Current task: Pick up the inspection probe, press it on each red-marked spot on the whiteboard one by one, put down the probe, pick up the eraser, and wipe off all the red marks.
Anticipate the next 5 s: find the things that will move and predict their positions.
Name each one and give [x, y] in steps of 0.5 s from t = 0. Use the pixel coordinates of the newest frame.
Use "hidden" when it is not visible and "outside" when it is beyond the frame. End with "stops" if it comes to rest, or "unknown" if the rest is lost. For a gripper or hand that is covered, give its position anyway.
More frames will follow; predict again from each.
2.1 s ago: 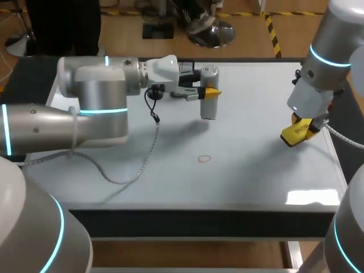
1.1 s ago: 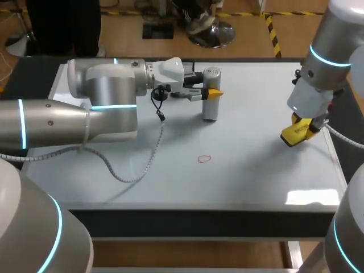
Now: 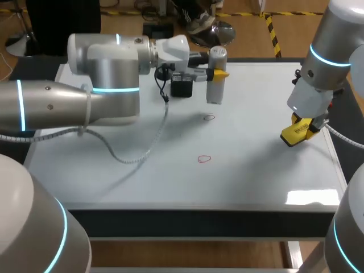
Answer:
silver inspection probe: [216, 75] [220, 52] [224, 37] [223, 34] stops
yellow whiteboard eraser: [298, 131] [298, 131] [298, 131] [298, 131] [298, 131] [291, 129] [265, 123] [237, 116] [220, 114] [208, 114] [200, 115]
robot's left gripper: [221, 65] [224, 42] [229, 24] stops
robot's right gripper: [303, 131] [302, 131] [302, 131] [302, 131] [302, 131] [301, 130] [270, 120] [239, 111] [214, 109] [202, 109] [200, 111]

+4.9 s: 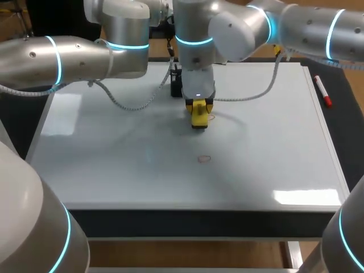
silver inspection probe: [223, 34] [223, 34] hidden hidden [223, 34] [223, 34] [223, 34] [223, 34] [223, 34] [223, 40] [223, 50]
yellow whiteboard eraser: [200, 114] [201, 117] [211, 116] [226, 116] [241, 111] [265, 114] [283, 120] [291, 122] stops
robot's left gripper: [227, 23] [227, 23] [227, 23] [227, 23] [227, 23] [227, 23] [227, 23] [227, 23] [227, 23] [230, 25] [231, 34]
robot's right gripper: [201, 111] [203, 114] [213, 115] [227, 114] [244, 108] [270, 112] [290, 119] [296, 121] stops

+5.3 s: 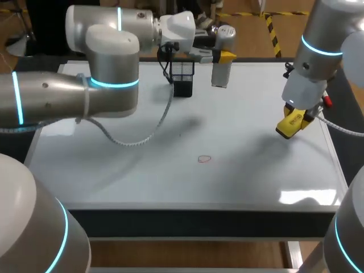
silver inspection probe: [223, 56] [217, 85] [209, 108] [205, 122] [203, 131] [204, 135] [204, 135] [205, 134] [204, 134] [195, 130] [187, 126]
robot's left gripper: [229, 47] [224, 75] [212, 97] [210, 113] [209, 123] [209, 124] [210, 124] [210, 123] [210, 123] [200, 119] [189, 116]

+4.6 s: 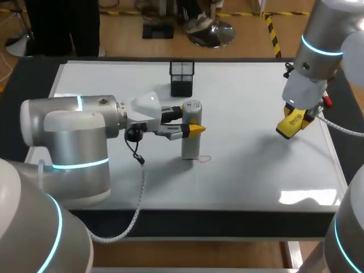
silver inspection probe: [192, 130] [186, 125] [180, 118] [167, 105] [152, 92] [142, 84] [136, 81] stops
yellow whiteboard eraser: [292, 122] [292, 122] [292, 122] [292, 122] [292, 122] [292, 122] [292, 122] [292, 122] [277, 128] [253, 139] [228, 149]
robot's left gripper: [196, 119] [189, 116] [185, 108] [173, 95] [158, 81] [144, 72] [139, 72] stops
robot's right gripper: [296, 121] [296, 121] [296, 121] [296, 121] [296, 121] [296, 121] [296, 121] [296, 121] [296, 121] [268, 128] [232, 144]

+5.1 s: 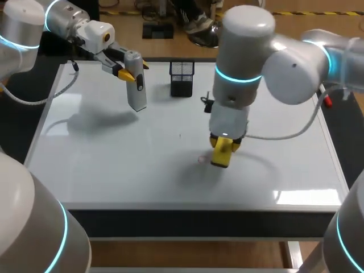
yellow whiteboard eraser: [223, 151] [205, 156] [193, 156] [192, 158] [200, 158] [213, 158] [221, 151] [225, 143] [226, 141] [229, 132] [233, 110]
robot's right gripper: [226, 146] [206, 152] [195, 153] [193, 156] [200, 156] [215, 156] [221, 148] [226, 139] [227, 137] [230, 129] [236, 106]

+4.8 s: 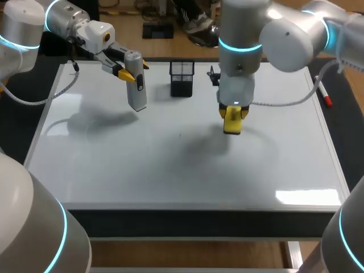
yellow whiteboard eraser: [233, 119] [233, 97] [229, 89] [226, 87] [225, 88] stops
robot's right gripper: [234, 116] [234, 94] [230, 86] [226, 85] [226, 86] [234, 84] [250, 83] [260, 76] [265, 72] stops

